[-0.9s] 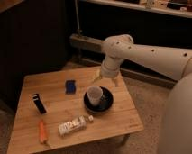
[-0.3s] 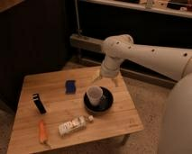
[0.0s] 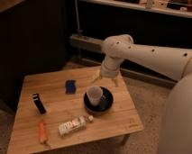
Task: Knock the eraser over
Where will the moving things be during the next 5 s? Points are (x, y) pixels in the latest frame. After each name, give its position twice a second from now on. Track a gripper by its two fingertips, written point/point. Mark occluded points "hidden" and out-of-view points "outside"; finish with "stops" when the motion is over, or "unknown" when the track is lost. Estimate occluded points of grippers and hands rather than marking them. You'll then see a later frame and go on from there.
robot's right gripper: (93, 82)/(114, 84) (93, 82)/(114, 84) (93, 82)/(114, 84) (95, 76)/(110, 79) (100, 74)/(101, 74) (98, 75)/(99, 75) (83, 83)/(83, 83) stops

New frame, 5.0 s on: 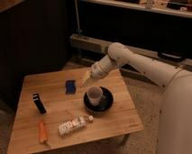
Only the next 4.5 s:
black eraser: (39, 104) (39, 104) (39, 104) (39, 104) (39, 104) (39, 104) (39, 104) (39, 104) (37, 105) (35, 105)
robot's right gripper: (83, 83)/(83, 84) (83, 83)/(83, 84) (81, 83)/(82, 83) (65, 79)/(66, 79) (54, 84)/(55, 85) (50, 91)/(51, 91) (48, 94)/(49, 94) (44, 97)/(45, 97) (40, 99)/(41, 99) (29, 110)/(30, 110)

